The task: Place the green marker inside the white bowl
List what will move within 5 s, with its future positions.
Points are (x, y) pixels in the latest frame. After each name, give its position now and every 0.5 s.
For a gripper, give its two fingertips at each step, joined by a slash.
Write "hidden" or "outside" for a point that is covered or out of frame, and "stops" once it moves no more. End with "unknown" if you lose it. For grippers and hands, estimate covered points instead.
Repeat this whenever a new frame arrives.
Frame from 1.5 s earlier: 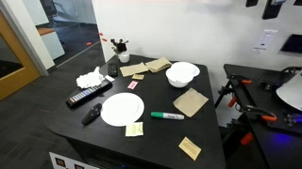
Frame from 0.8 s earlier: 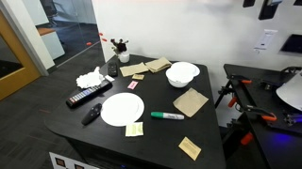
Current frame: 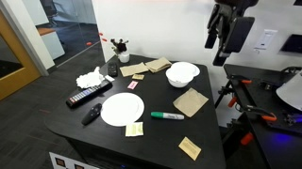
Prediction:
gripper: (207, 48)/(216, 64) (195, 71)/(200, 88) (192, 84)/(194, 103) (185, 93)/(185, 109) (175, 93)/(174, 108) (171, 95)/(169, 110) (168, 93)/(167, 108) (162, 98)/(162, 114) (162, 103)/(163, 119) (162, 111)/(163, 122) (161, 114)/(162, 117)

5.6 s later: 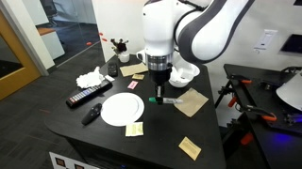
green-capped marker: (166, 100) (173, 87) (181, 76) (187, 68) (185, 67) (182, 65) (181, 61) (180, 56) (181, 54) (184, 61) (183, 65)
gripper: (160, 100)/(160, 104) (167, 83)/(166, 87) (177, 72)/(176, 75) (180, 68)/(179, 71) (179, 64)/(176, 67) (179, 61)/(175, 63) (178, 56)/(173, 58) (178, 50)/(173, 50) (182, 49)/(178, 49) (186, 56)/(182, 56) (185, 58)/(181, 58)

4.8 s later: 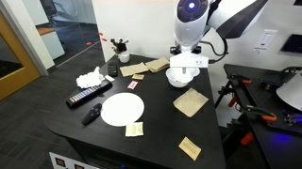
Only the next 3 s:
green-capped marker: (184, 64) (181, 67) (178, 70) (179, 73) stops
gripper: (186, 57)/(182, 58) (183, 59)/(179, 60) (180, 63)/(176, 63) (184, 64)/(172, 64) (186, 58)/(169, 58) (194, 43)/(174, 42) (202, 27)/(180, 28)

